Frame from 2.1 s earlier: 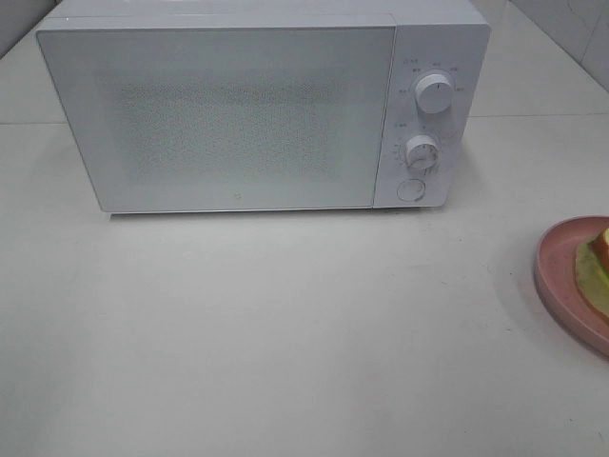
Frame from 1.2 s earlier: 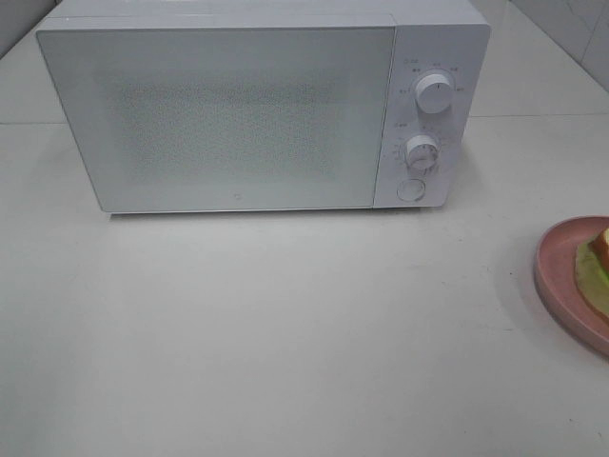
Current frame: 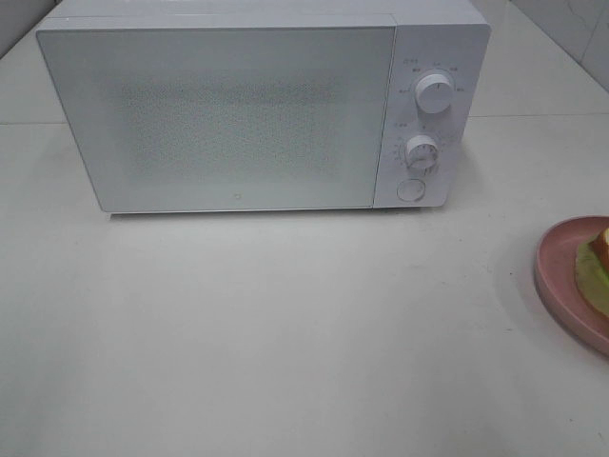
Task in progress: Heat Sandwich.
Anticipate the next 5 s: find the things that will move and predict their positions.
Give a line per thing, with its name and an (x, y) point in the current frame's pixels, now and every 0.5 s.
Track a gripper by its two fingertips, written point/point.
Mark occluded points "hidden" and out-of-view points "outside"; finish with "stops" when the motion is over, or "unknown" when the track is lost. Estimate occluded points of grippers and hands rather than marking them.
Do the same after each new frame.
black robot gripper: outside outside outside (477, 203)/(481, 168) (453, 226)/(462, 190) (428, 250)/(443, 212) (439, 240)/(445, 208) (462, 231)/(460, 199) (466, 241)/(469, 213) (451, 239)/(451, 231) (423, 233)/(423, 225)

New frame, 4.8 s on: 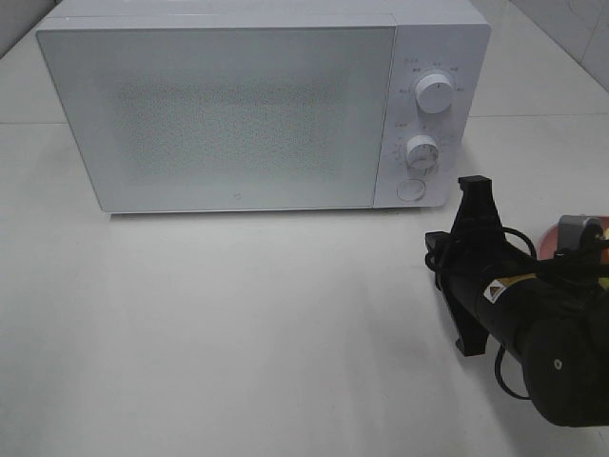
white microwave door: (228, 124) (228, 124) (228, 124) (228, 124) (226, 131) (187, 182) (154, 209) (148, 214) stops
black robot gripper: (428, 246)/(428, 237) (415, 214)/(415, 208) (411, 205)/(411, 199) (408, 196)/(408, 190) (407, 193)/(407, 188) (406, 192)/(406, 188) (406, 192)/(406, 188) (408, 195)/(408, 189) (414, 197)/(414, 192) (425, 242)/(429, 237) (452, 262)/(456, 254)

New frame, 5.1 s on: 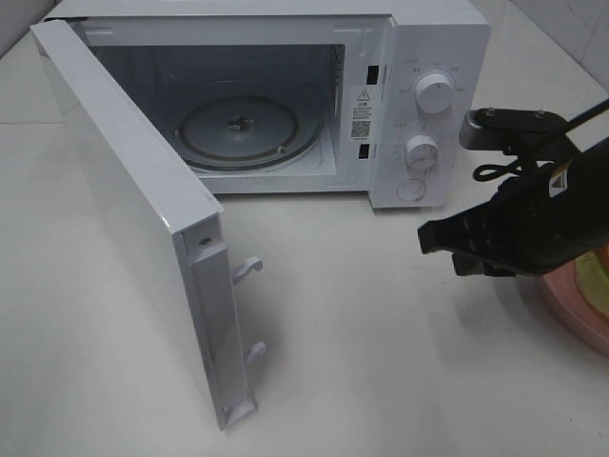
pink plate with sandwich: (607, 286) (607, 286) (607, 286) (607, 286) (607, 286) (607, 286) (607, 286) (607, 284) (607, 271) hidden hidden
black robot gripper: (459, 264)/(462, 255) (504, 290)/(509, 255) (537, 307)/(548, 255) (521, 297)/(561, 261) (511, 309)/(581, 278) (509, 317)/(582, 293) (543, 308)/(564, 296) (558, 311)/(574, 299) (585, 305)/(600, 292) (588, 295)/(603, 284) (594, 302)/(607, 290)

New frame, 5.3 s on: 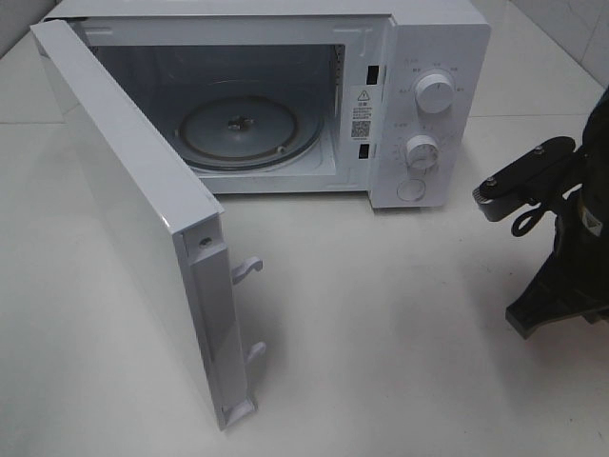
pink plate with sandwich: hidden (607, 240) (607, 238) (571, 238) (527, 237) (472, 234) (425, 228) (399, 220) (373, 212) (348, 216) (313, 208)
black robot gripper: (598, 307)/(607, 294) (592, 289)/(599, 277) (590, 296)/(596, 283) (572, 305)/(577, 290) (546, 307)/(551, 291) (517, 299)/(521, 283) (493, 285)/(498, 268) (474, 267)/(479, 251) (456, 250)/(461, 234) (430, 250)/(434, 235) (387, 236)/(392, 221)

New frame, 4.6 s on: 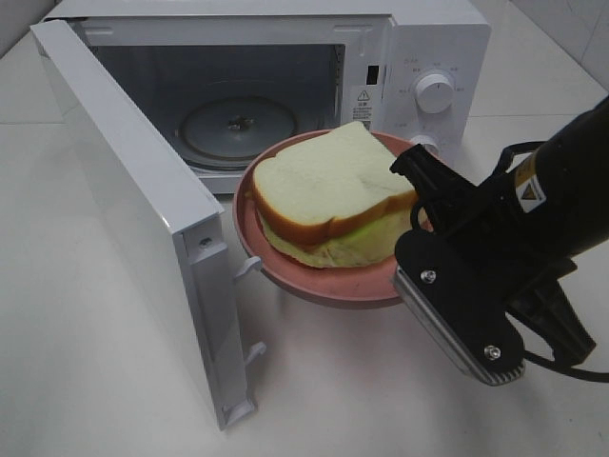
pink plate with sandwich: (343, 217) (305, 205) (275, 190) (255, 171) (239, 153) (234, 144) (232, 138) (228, 132) stops
black robot gripper: (424, 250)/(429, 235) (377, 233)/(382, 218) (338, 214)/(343, 200) (312, 193)/(316, 180) (287, 174)/(291, 162) (274, 164)/(278, 152) (265, 160)/(269, 148) (257, 156)/(261, 145) (250, 153)/(254, 142) (250, 158)/(252, 142) (253, 171)/(254, 127)

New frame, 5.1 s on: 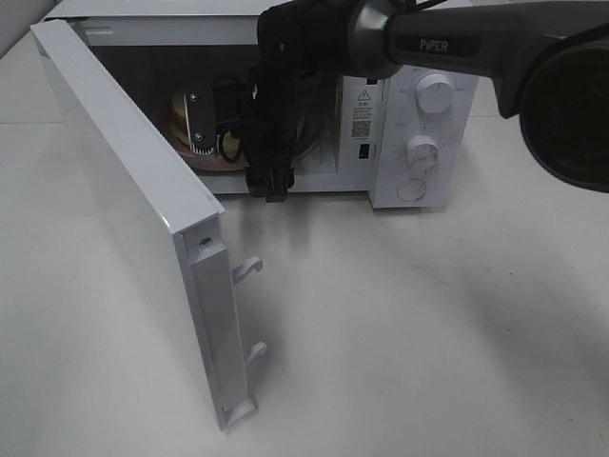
black robot gripper: (253, 174)/(254, 124) (265, 172)/(265, 112) (288, 178)/(288, 108) (311, 191)/(311, 109) (340, 219)/(343, 129) (369, 250)/(377, 154) (387, 269)/(397, 169) outside outside outside outside

